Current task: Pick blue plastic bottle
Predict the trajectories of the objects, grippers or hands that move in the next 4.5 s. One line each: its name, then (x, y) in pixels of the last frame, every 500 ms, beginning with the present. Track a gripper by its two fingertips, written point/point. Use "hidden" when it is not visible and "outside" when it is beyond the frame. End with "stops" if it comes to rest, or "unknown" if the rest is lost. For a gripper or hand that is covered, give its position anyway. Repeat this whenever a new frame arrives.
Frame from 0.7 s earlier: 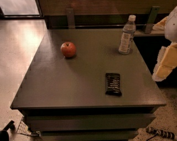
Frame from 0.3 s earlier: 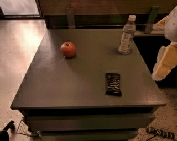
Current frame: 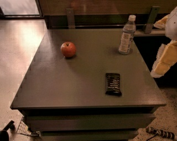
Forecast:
clear plastic water bottle: (127, 36) (127, 36) (127, 36) (127, 36) (127, 36) (127, 36) (127, 35) (126, 34) (122, 31) (119, 29)
robot gripper: (154, 75)/(154, 25) (151, 59)/(161, 18) (144, 48)/(159, 17) (136, 43)/(151, 19) (129, 43)/(142, 22) (125, 40)/(134, 25) (124, 36)/(131, 27) (122, 35)/(128, 26) (118, 32)/(124, 23) (115, 30)/(122, 21)

